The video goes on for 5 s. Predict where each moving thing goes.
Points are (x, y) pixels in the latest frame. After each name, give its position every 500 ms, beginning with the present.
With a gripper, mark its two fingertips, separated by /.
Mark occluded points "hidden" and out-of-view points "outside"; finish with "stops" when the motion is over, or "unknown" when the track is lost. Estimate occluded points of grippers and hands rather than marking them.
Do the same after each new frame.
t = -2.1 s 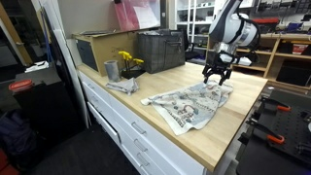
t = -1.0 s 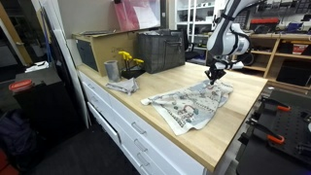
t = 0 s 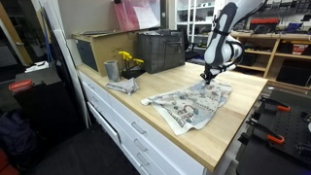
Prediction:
patterned cloth towel: (190, 104) (189, 104) (187, 104) (184, 103) stops
gripper: (208, 83)/(208, 83) (202, 82)/(201, 82) (191, 82)/(191, 82) (187, 78)/(187, 78) (191, 75)/(191, 75) (191, 77)/(185, 80) (207, 71)/(195, 74) (218, 73)/(204, 73) (222, 84)/(207, 80) (223, 95)/(209, 91) (216, 94)/(203, 88)

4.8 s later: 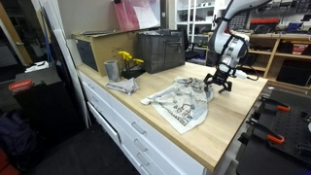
patterned cloth towel: (183, 102) (183, 102) (183, 102) (187, 101) (190, 100) (193, 99) (196, 99) stops
gripper: (220, 96)/(206, 91) (213, 93)/(201, 87) (209, 92)/(201, 88) (207, 86)/(206, 86) (221, 78)/(220, 78) (234, 75)/(231, 76) (240, 68)/(227, 71) (230, 68)/(214, 68) (217, 68)/(202, 67) (214, 69)/(200, 69) (210, 68)/(197, 68)

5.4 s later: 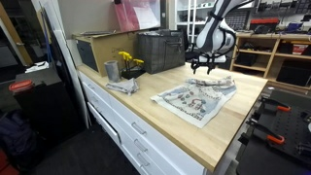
gripper: (207, 73)/(195, 73) (199, 76)/(193, 75) (199, 76)/(194, 76) (200, 81)/(194, 81) (197, 77)/(196, 77) (199, 67)/(198, 67) (201, 62)/(200, 62) (204, 63)/(198, 63) (207, 67)/(196, 67) (220, 71)/(207, 71) (223, 77)/(210, 74)

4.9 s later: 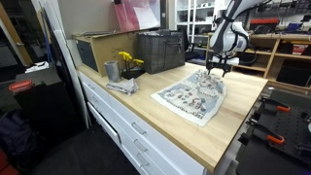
gripper: (223, 76)/(210, 74) (228, 82)/(215, 79) (224, 83)/(211, 79) (217, 84)/(205, 78) (217, 81)/(205, 75) (216, 83)/(205, 78) (216, 85)/(204, 80) (221, 84)/(209, 81) (231, 84)/(217, 83) (243, 84)/(228, 84) (241, 74)/(226, 75)

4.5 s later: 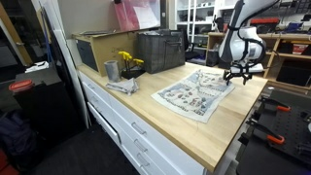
gripper: (244, 84)/(229, 84) (241, 74)/(226, 74) (234, 69)/(219, 69) (215, 71)/(201, 70) (205, 84)/(198, 85) (204, 94)/(203, 94) (205, 104)/(205, 104) (206, 105)/(206, 105) (213, 105)/(213, 105) (208, 100)/(208, 100) (195, 80)/(195, 80)

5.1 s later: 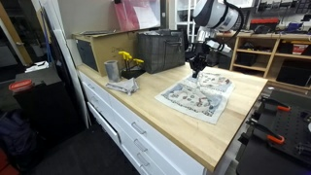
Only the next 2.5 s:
gripper: (195, 78)/(194, 78) (198, 72)/(197, 72) (208, 67)/(200, 67) (223, 60)/(214, 61) (227, 57)/(218, 59) (227, 58)/(218, 59)

